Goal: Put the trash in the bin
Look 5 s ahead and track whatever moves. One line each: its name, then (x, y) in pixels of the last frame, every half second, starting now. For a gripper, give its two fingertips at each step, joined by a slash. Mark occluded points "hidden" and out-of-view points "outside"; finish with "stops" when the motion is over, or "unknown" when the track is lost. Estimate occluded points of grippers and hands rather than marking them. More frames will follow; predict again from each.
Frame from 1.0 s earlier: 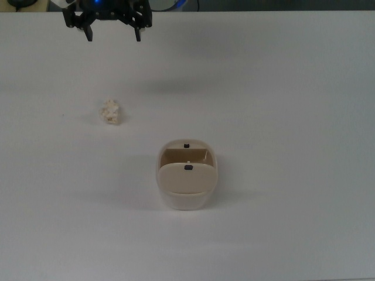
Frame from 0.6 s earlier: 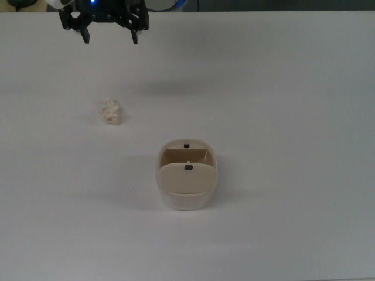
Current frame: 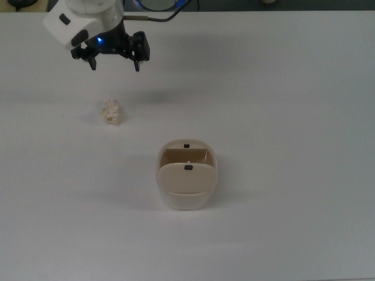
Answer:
crumpled paper ball: (111, 112) (111, 112) (111, 112) (110, 112) (104, 112) (96, 120) (105, 124) (147, 135) (186, 153) (192, 163) (192, 163)
gripper: (96, 66)/(135, 67) (90, 83)/(128, 86) (86, 100)/(121, 102) (86, 108)/(120, 111) (89, 115)/(115, 119) (94, 120)/(105, 122) (90, 125)/(99, 127) (151, 135)/(162, 138) (160, 147)/(186, 156) (146, 121)/(184, 133) (111, 65)/(152, 75)

